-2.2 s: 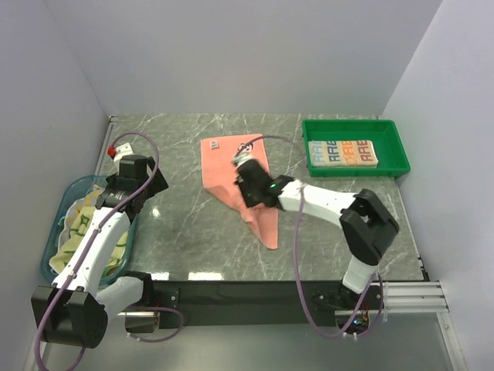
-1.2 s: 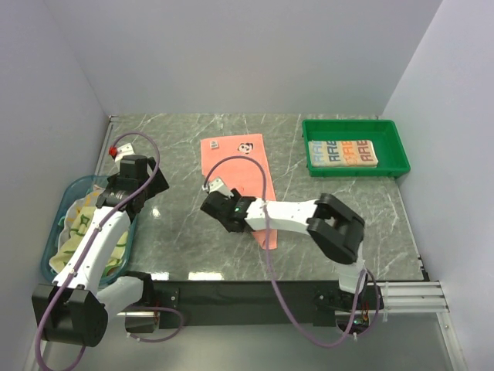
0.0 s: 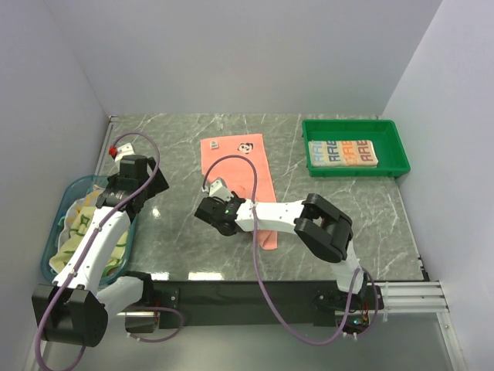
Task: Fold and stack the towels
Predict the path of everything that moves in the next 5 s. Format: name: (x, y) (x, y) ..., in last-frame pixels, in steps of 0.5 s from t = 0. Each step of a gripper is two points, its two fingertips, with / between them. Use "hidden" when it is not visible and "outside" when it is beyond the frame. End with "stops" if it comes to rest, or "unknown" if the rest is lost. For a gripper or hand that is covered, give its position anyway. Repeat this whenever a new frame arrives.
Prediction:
salmon pink panda towel: (240, 182) (240, 184) (238, 191) (237, 196) (237, 196) (237, 201) (238, 209) (238, 214) (238, 216) (238, 223) (238, 223)
robot's left gripper: (136, 194)/(161, 182) (136, 194)/(161, 182) (137, 194)/(161, 182) (163, 199)/(184, 189) (211, 235)/(229, 231) (211, 257)/(228, 252) (204, 221)/(224, 214) (203, 173)/(220, 167) (202, 185)/(218, 179) (200, 202)/(218, 197) (182, 175)/(206, 170)
robot's right gripper: (244, 213)/(248, 210) (243, 213)/(243, 213) (198, 245)/(206, 236) (239, 230)/(248, 226) (262, 243)/(270, 240) (267, 255)/(275, 253) (266, 222)/(275, 220) (254, 175)/(260, 174) (253, 186)/(260, 185) (261, 205)/(267, 204) (259, 160)/(267, 158)

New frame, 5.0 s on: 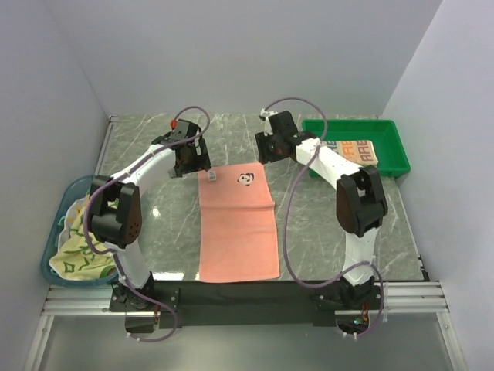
salmon pink panda towel: (238, 223) (238, 223) (238, 223) (238, 223) (238, 223) (238, 223) (237, 223) (235, 215) (231, 194) (234, 184) (235, 188)
robot's left gripper: (183, 175)/(207, 170) (179, 178)/(203, 173) (178, 178)/(203, 173) (179, 178)/(202, 173) (189, 172)/(205, 170) (193, 171)/(204, 170) (201, 170)/(201, 170) (200, 157)/(200, 157) (201, 124)/(201, 124) (200, 134)/(200, 134) (196, 144)/(196, 144)
robot's right gripper: (259, 161)/(268, 159) (257, 165)/(263, 162) (257, 166)/(262, 164) (258, 165)/(258, 165) (257, 164)/(257, 164) (257, 164)/(257, 164) (257, 164)/(257, 164) (259, 162)/(259, 162) (262, 116)/(262, 116) (262, 133)/(262, 133) (263, 141)/(263, 141)

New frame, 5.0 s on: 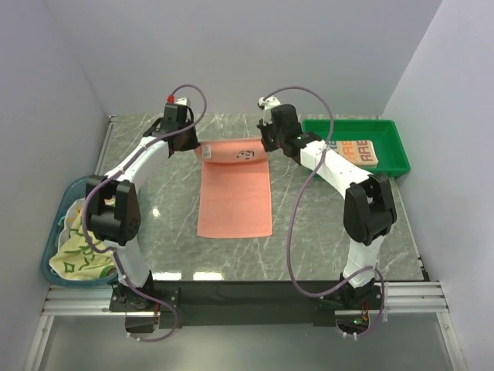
salmon pink panda towel: (235, 188) (235, 200) (235, 203) (235, 205) (234, 205) (234, 202) (234, 203) (235, 206) stops
robot's left gripper: (196, 144)/(196, 144) (194, 173)/(194, 173) (196, 190)/(196, 190) (198, 201)/(198, 201) (201, 222)/(201, 222) (202, 219)/(202, 219) (200, 208)/(200, 208) (201, 220)/(201, 220) (202, 225)/(202, 225) (201, 210)/(201, 210) (201, 223)/(201, 223)
robot's right gripper: (263, 141)/(263, 141) (264, 175)/(264, 175) (266, 182)/(266, 182) (269, 195)/(269, 195) (269, 215)/(269, 215) (269, 210)/(269, 210) (271, 202)/(271, 202) (272, 215)/(272, 215) (271, 219)/(271, 219) (273, 206)/(273, 206) (272, 221)/(272, 221)

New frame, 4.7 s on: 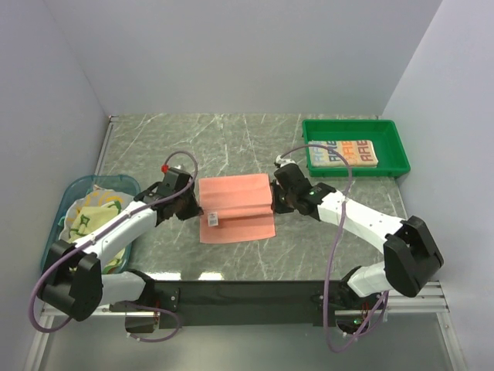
robot's left gripper: (201, 211)/(201, 211) (201, 227)/(201, 227) (187, 226)/(206, 218) (204, 221)/(210, 219) (205, 239)/(210, 237) (196, 215)/(218, 205) (210, 181)/(224, 169) (207, 182)/(217, 170) (199, 179)/(212, 167) (211, 195)/(220, 190) (214, 237)/(219, 236)
robot's right gripper: (274, 207)/(274, 207) (271, 224)/(271, 224) (268, 221)/(276, 220) (262, 219)/(263, 219) (266, 234)/(267, 234) (258, 196)/(274, 198) (230, 165)/(242, 171) (242, 170)/(250, 179) (256, 165)/(264, 173) (251, 188)/(256, 189) (264, 230)/(268, 230)

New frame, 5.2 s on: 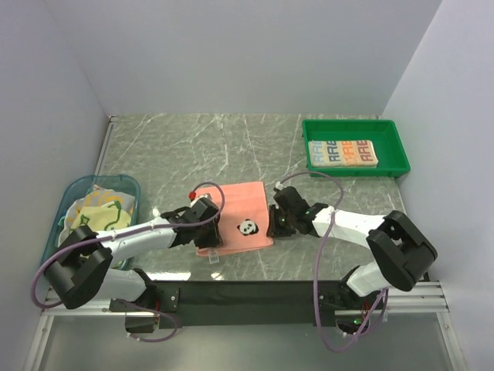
salmon pink panda towel: (233, 219) (232, 222) (230, 226) (229, 227) (229, 227) (229, 227) (229, 227) (228, 227) (228, 225) (231, 214) (233, 202)
robot's left gripper: (216, 245)/(222, 243) (206, 228)/(230, 224) (172, 201)/(197, 195) (170, 201)/(195, 196) (170, 200)/(195, 195) (172, 202)/(196, 198) (180, 197)/(192, 195) (183, 201)/(194, 199) (189, 198)/(191, 197) (191, 195)/(191, 195) (198, 172)/(198, 172)
robot's right gripper: (268, 235)/(271, 235) (273, 225)/(279, 224) (249, 185)/(258, 179) (253, 190)/(258, 185) (254, 191)/(258, 188) (254, 192)/(255, 192) (255, 192)/(255, 192) (255, 192)/(255, 192) (255, 192)/(255, 192) (257, 190)/(257, 190) (264, 168)/(264, 168)

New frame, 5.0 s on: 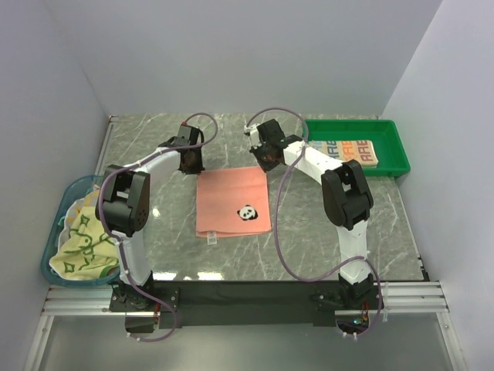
salmon pink panda towel: (233, 202) (235, 198) (235, 201) (235, 203) (235, 205) (234, 207) (234, 210) stops
robot's left gripper: (198, 172)/(198, 172) (199, 164)/(199, 164) (200, 175)/(200, 175) (198, 176)/(198, 176) (199, 194)/(199, 194) (197, 201)/(197, 201) (196, 199)/(196, 199) (193, 215)/(197, 214) (182, 209)/(202, 203) (211, 200)/(224, 197) (207, 222)/(218, 218)
robot's right gripper: (264, 168)/(264, 168) (269, 162)/(269, 162) (271, 175)/(271, 175) (272, 174)/(272, 174) (272, 188)/(272, 188) (271, 198)/(271, 198) (270, 199)/(270, 199) (268, 203)/(268, 203) (265, 209)/(272, 204) (254, 197)/(259, 196) (260, 214)/(264, 215)

